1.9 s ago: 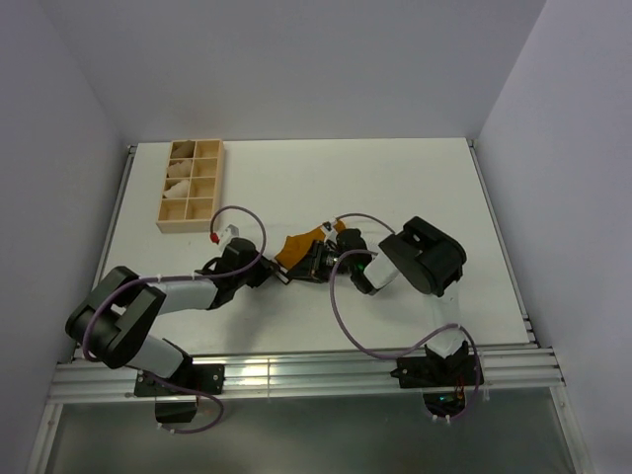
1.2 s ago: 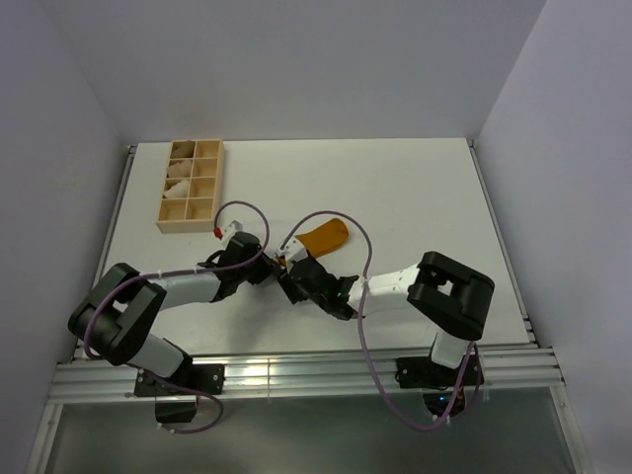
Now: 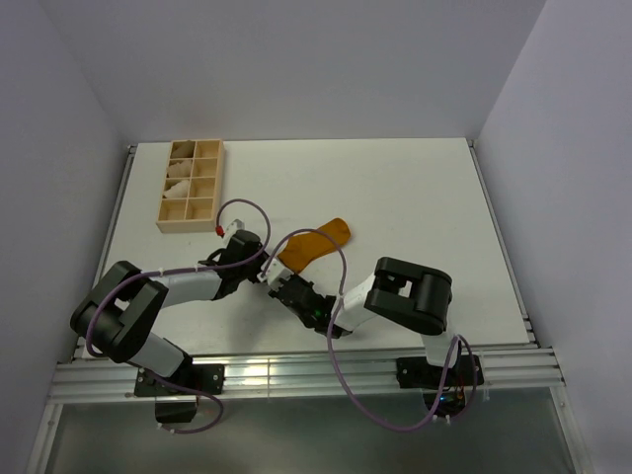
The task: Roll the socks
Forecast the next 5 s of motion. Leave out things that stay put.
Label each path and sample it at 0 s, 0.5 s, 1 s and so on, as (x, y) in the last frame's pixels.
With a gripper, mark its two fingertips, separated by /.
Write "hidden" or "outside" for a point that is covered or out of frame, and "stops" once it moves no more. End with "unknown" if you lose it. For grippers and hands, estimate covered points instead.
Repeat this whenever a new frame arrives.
robot's left gripper: (277, 267)/(279, 265) (264, 273)/(276, 261) (256, 269)/(268, 256) (263, 270)/(275, 259) (270, 264)/(280, 255) (277, 260)/(277, 259) (279, 258)/(280, 258) (279, 258)/(280, 257) (280, 258)/(280, 257) (279, 258)/(280, 257) (264, 267)/(276, 254)
robot's right gripper: (285, 275)/(286, 274) (281, 273)/(283, 271) (282, 267)/(283, 266) (287, 268)/(288, 268) (287, 271)/(287, 272) (287, 272)/(288, 272) (293, 258)/(304, 253) (293, 283)/(307, 268) (288, 278)/(299, 264) (291, 271)/(291, 271) (287, 267)/(287, 267)

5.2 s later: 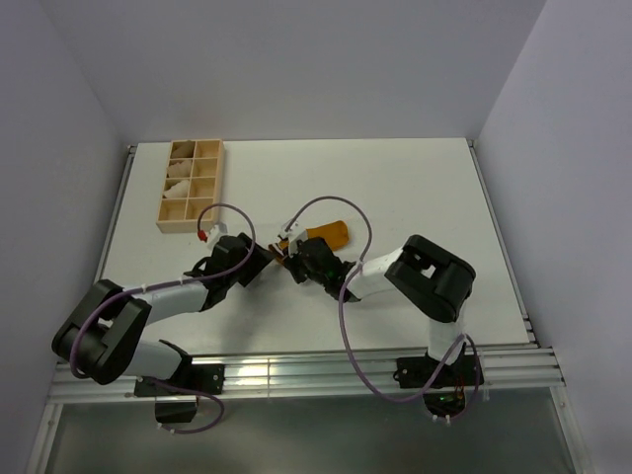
robot's left gripper: (259, 268)/(273, 254) (263, 267)/(275, 255) (265, 266)/(276, 256) (268, 267)/(277, 259) (273, 262)/(276, 260) (275, 260)/(277, 258) (276, 259)/(279, 257) (277, 259)/(279, 257) (275, 260)/(280, 256) (260, 268)/(274, 254) (259, 268)/(273, 254)
robot's right gripper: (287, 264)/(287, 264) (285, 268)/(285, 268) (284, 274)/(284, 274) (284, 273)/(284, 273) (284, 272)/(286, 273) (292, 266)/(307, 260) (288, 283)/(304, 266) (283, 275)/(292, 264) (288, 270)/(288, 270) (285, 266)/(285, 266) (284, 265)/(284, 265)

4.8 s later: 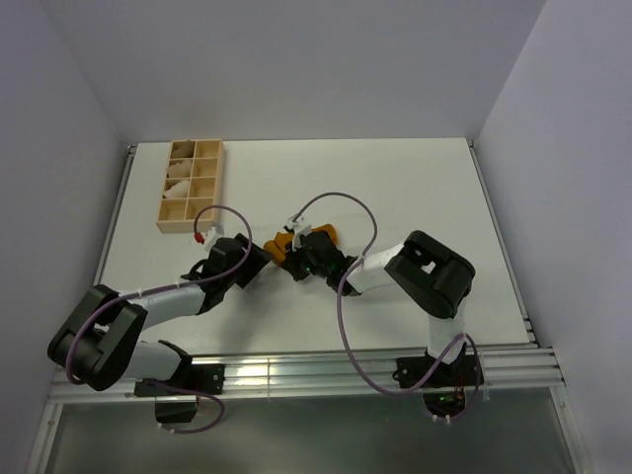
robot's left gripper: (258, 268)/(271, 254) (262, 267)/(274, 254) (264, 267)/(275, 255) (266, 267)/(273, 259) (273, 260)/(274, 259) (275, 259)/(276, 258) (277, 259)/(278, 258) (278, 259)/(279, 258) (274, 262)/(280, 256) (257, 271)/(270, 256) (258, 269)/(271, 254)
robot's right gripper: (284, 265)/(284, 265) (284, 272)/(284, 272) (285, 274)/(285, 274) (282, 273)/(282, 273) (287, 271)/(291, 271) (286, 276)/(302, 263) (285, 284)/(299, 266) (283, 273)/(291, 263) (288, 269)/(288, 269) (286, 263)/(286, 263) (286, 264)/(286, 264)

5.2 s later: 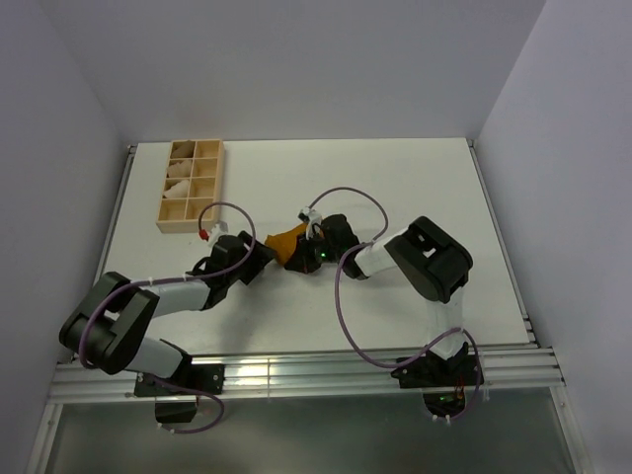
orange sock: (295, 241) (293, 243) (293, 242) (293, 242) (293, 241) (290, 240) (286, 240) (280, 241) stops
robot's left gripper: (262, 265)/(275, 251) (270, 257)/(275, 252) (273, 255)/(273, 255) (274, 256)/(274, 255) (274, 257)/(275, 256) (267, 262)/(273, 255) (246, 270)/(258, 254) (246, 271)/(258, 256) (255, 261)/(265, 249) (257, 260)/(264, 252) (262, 256)/(265, 252)
robot's right gripper: (286, 267)/(286, 267) (285, 270)/(285, 270) (287, 268)/(300, 256) (284, 278)/(296, 259) (281, 270)/(287, 259) (280, 265)/(282, 263) (272, 262)/(273, 260) (271, 259)/(273, 258) (271, 265)/(272, 265) (270, 266)/(271, 266) (275, 266)/(281, 264)

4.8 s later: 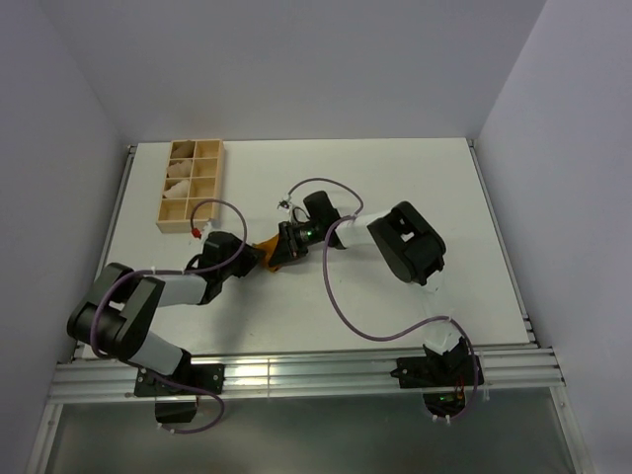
robot's left gripper: (260, 257)/(263, 253) (263, 254)/(266, 250) (265, 254)/(268, 250) (265, 254)/(268, 250) (264, 255)/(268, 250) (252, 266)/(265, 248) (246, 267)/(258, 249) (250, 265)/(262, 249) (251, 265)/(261, 250) (256, 259)/(259, 255) (258, 258)/(260, 254)
robot's right gripper: (270, 266)/(273, 265) (283, 262)/(300, 250) (274, 276)/(289, 253) (271, 272)/(282, 253) (278, 263)/(278, 263) (275, 262)/(275, 262) (274, 261)/(274, 261) (267, 266)/(267, 266) (268, 268)/(268, 268) (269, 267)/(269, 267) (279, 261)/(295, 249)

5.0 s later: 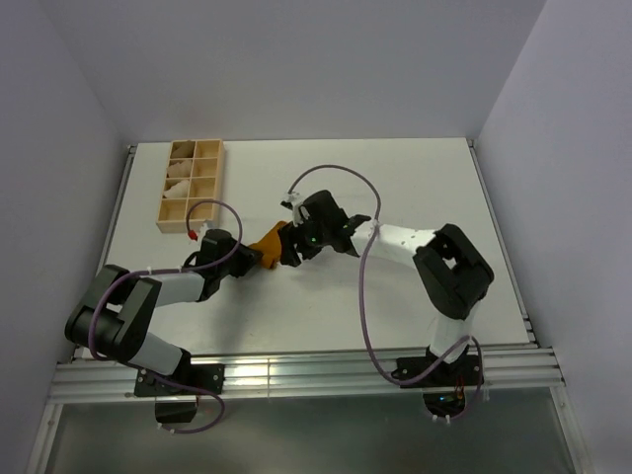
robot's left gripper: (258, 258)/(260, 254) (259, 257)/(262, 254) (260, 258)/(263, 254) (261, 258)/(263, 255) (261, 258)/(263, 255) (250, 266)/(260, 248) (236, 274)/(246, 254) (238, 270)/(247, 252) (243, 262)/(252, 247) (248, 260)/(255, 247) (252, 256)/(256, 251)
robot's right gripper: (281, 262)/(296, 251) (267, 270)/(282, 247) (264, 276)/(275, 254) (263, 273)/(272, 255) (267, 263)/(269, 259) (264, 262)/(266, 258) (260, 260)/(262, 256) (264, 261)/(266, 259) (265, 264)/(267, 264) stops

